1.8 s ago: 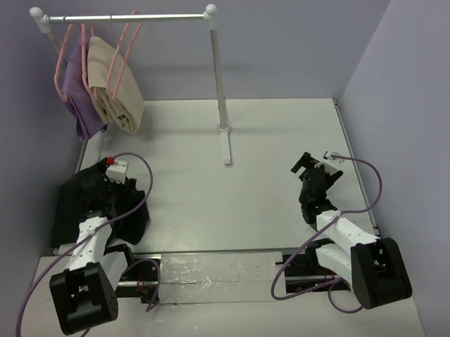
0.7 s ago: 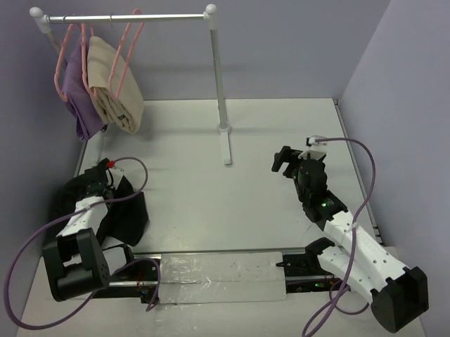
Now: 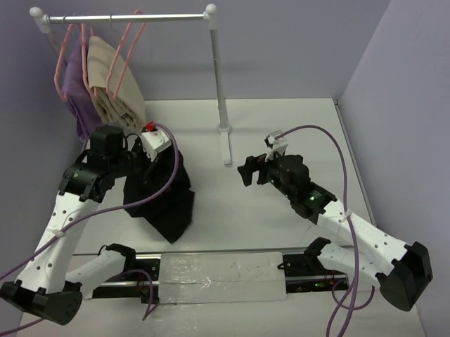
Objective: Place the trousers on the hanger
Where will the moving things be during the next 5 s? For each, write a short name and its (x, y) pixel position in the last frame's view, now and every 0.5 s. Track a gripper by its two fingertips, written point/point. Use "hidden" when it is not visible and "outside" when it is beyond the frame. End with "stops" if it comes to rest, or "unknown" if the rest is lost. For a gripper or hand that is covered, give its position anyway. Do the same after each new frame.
black trousers: (160, 191) (170, 204) (175, 214) (180, 212) (184, 209) (197, 201) (206, 200) (206, 199) (184, 193) (171, 190) (171, 188)
robot's left gripper: (163, 164)/(163, 164) (149, 141)/(149, 141) (146, 166)/(146, 166) (134, 164)/(134, 164) (127, 167)/(131, 170) (149, 160)/(166, 179) (125, 171)/(144, 180) (135, 182)/(152, 190) (124, 176)/(124, 176) (95, 157)/(95, 157) (90, 158)/(90, 158)
robot's right gripper: (238, 167)/(259, 159) (230, 176)/(247, 164) (216, 195)/(232, 185) (214, 212)/(219, 209) (246, 184)/(246, 184) (299, 155)/(299, 155) (319, 143)/(319, 143) (317, 144)/(317, 144) (324, 136)/(324, 136) (332, 125)/(332, 125) (334, 125)/(334, 125)

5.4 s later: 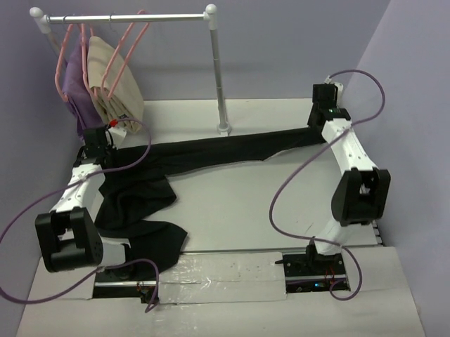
black trousers: (172, 187) (178, 184) (181, 183) (181, 183) (181, 182) (194, 174) (203, 168) (205, 167) (205, 167) (206, 163) (209, 156)
robot's left gripper: (96, 161)/(96, 161) (85, 153)/(100, 159) (93, 161)/(108, 167) (100, 179)/(116, 183) (98, 185)/(115, 189) (97, 186)/(114, 190) (98, 181)/(115, 186) (103, 179)/(120, 184) (107, 181)/(124, 187) (113, 190)/(126, 196) (107, 176)/(120, 182)
robot's right gripper: (319, 125)/(321, 125) (298, 106)/(314, 108) (213, 175)/(231, 166) (171, 242)/(184, 226) (177, 239)/(177, 239) (199, 203)/(199, 203) (228, 187)/(228, 187) (230, 185)/(230, 185) (230, 185)/(230, 185) (243, 172)/(243, 172) (270, 158)/(270, 158)

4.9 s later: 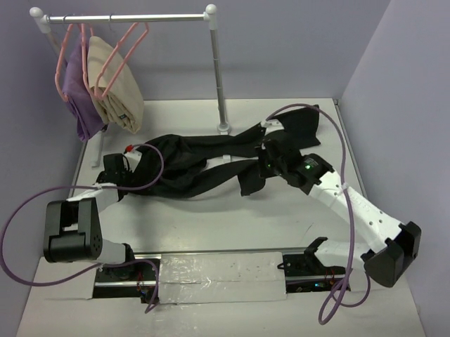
black trousers: (209, 156) (210, 156) (211, 156) (213, 156) (213, 156) (212, 157) (203, 158) (200, 160) (197, 161) stops
robot's left gripper: (109, 179)/(122, 185) (101, 175)/(114, 181) (107, 159)/(123, 167) (167, 190)/(176, 207) (170, 192)/(176, 203) (164, 200)/(164, 200) (132, 194)/(132, 194) (130, 197)/(130, 197) (124, 197)/(124, 197) (112, 199)/(112, 199) (85, 202)/(85, 202)
robot's right gripper: (259, 166)/(259, 166) (295, 151)/(295, 151) (295, 149)/(316, 155) (294, 151)/(316, 156) (290, 166)/(312, 170) (289, 165)/(310, 170) (285, 160)/(306, 165) (292, 160)/(314, 166) (279, 168)/(297, 174) (297, 158)/(297, 158) (339, 133)/(339, 133)

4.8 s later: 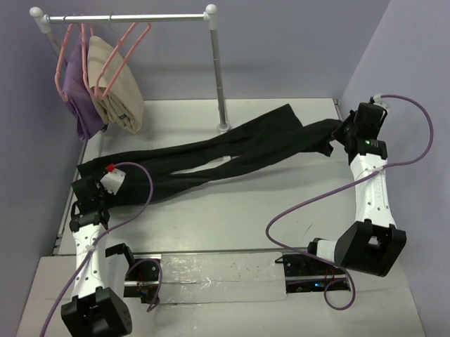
black trousers: (197, 161) (194, 164) (193, 166) (193, 167) (193, 167) (199, 166) (199, 167) (201, 169) (203, 170) (200, 174) (195, 177)
robot's left gripper: (95, 202)/(95, 202) (86, 204)/(86, 204) (89, 206)/(89, 206) (92, 206)/(92, 206) (93, 206)/(93, 206) (92, 204)/(92, 204) (94, 207)/(94, 207) (97, 213)/(97, 213) (94, 216)/(100, 220) (85, 204)/(100, 214) (88, 212)/(103, 220)
robot's right gripper: (337, 132)/(337, 132) (332, 147)/(332, 147) (302, 150)/(324, 154) (311, 171)/(328, 182) (318, 176)/(318, 176) (334, 140)/(334, 140) (333, 148)/(333, 148) (325, 144)/(334, 150) (314, 139)/(332, 152) (311, 140)/(331, 153) (309, 167)/(324, 178)

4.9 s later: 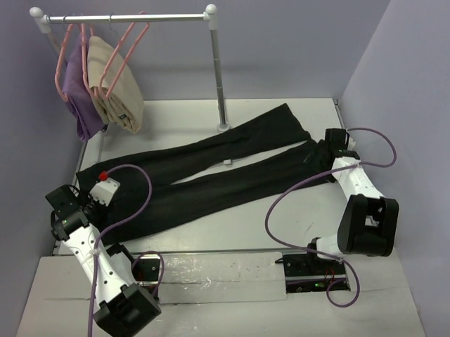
black trousers: (195, 177) (195, 178) (195, 180) (195, 183) (195, 184) (195, 184) (196, 184) (198, 184) (202, 183) stops
robot's left gripper: (87, 210)/(102, 218) (89, 230)/(102, 239) (86, 226)/(98, 235) (77, 225)/(88, 233) (71, 219)/(83, 229) (56, 196)/(73, 199) (63, 209)/(79, 208) (61, 208)/(77, 207) (70, 180)/(85, 179) (65, 167)/(84, 161) (80, 172)/(98, 165)
robot's right gripper: (309, 165)/(325, 177) (311, 172)/(322, 180) (317, 180)/(317, 180) (320, 196)/(322, 198) (312, 163)/(329, 176) (282, 136)/(297, 144) (291, 141)/(294, 143) (301, 158)/(301, 158) (300, 150)/(316, 158) (297, 116)/(310, 126) (299, 131)/(306, 136)

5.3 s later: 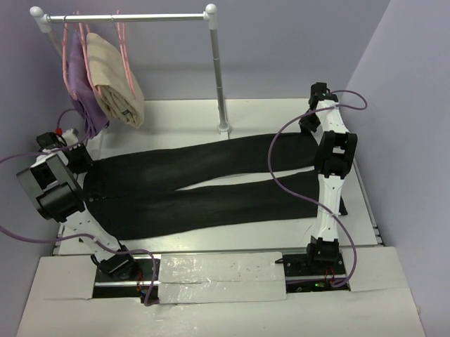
black trousers: (202, 183) (199, 179) (202, 192) (206, 204) (208, 213) (208, 216) (209, 218) (209, 221) (207, 212) (204, 199) (201, 186)
robot's left gripper: (94, 167)/(97, 166) (89, 158)/(89, 158) (87, 172)/(87, 172) (86, 198)/(86, 198) (83, 207)/(83, 207) (82, 218)/(87, 221) (57, 211)/(72, 218) (58, 198)/(72, 205) (98, 216)/(108, 221) (97, 192)/(107, 196) (90, 186)/(101, 189)
robot's right gripper: (303, 134)/(303, 134) (312, 135)/(312, 135) (331, 151)/(331, 151) (337, 192)/(337, 192) (345, 192)/(345, 192) (357, 189)/(363, 210) (349, 179)/(357, 196) (293, 181)/(306, 189) (274, 210)/(288, 215) (265, 178)/(278, 183) (292, 164)/(304, 172)

